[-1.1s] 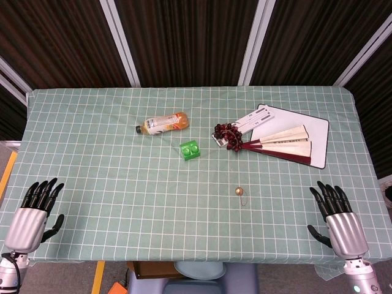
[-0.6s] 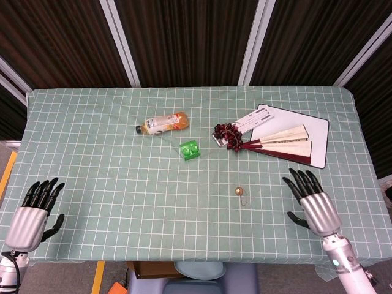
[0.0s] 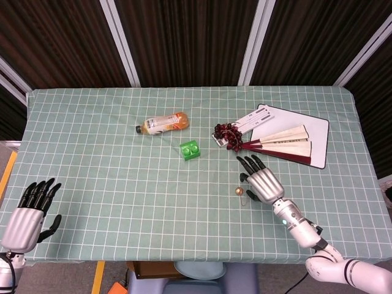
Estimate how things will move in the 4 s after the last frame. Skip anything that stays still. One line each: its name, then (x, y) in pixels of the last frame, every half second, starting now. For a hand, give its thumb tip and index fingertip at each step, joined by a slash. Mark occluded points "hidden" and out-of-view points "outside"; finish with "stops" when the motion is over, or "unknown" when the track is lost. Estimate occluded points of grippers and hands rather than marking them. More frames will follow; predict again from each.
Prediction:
small brass bell with string: (239, 192) (239, 192) (239, 192) (239, 191) (243, 186) (246, 188) (243, 193) (236, 192) (236, 195)
right robot hand: (247, 192)/(241, 179) (241, 193)/(237, 186) (240, 192)/(237, 187) (240, 191)/(238, 186) (244, 186)/(242, 181) (248, 190)/(245, 184) (244, 194)/(241, 189) (238, 193)/(236, 188) (238, 191)/(234, 185)

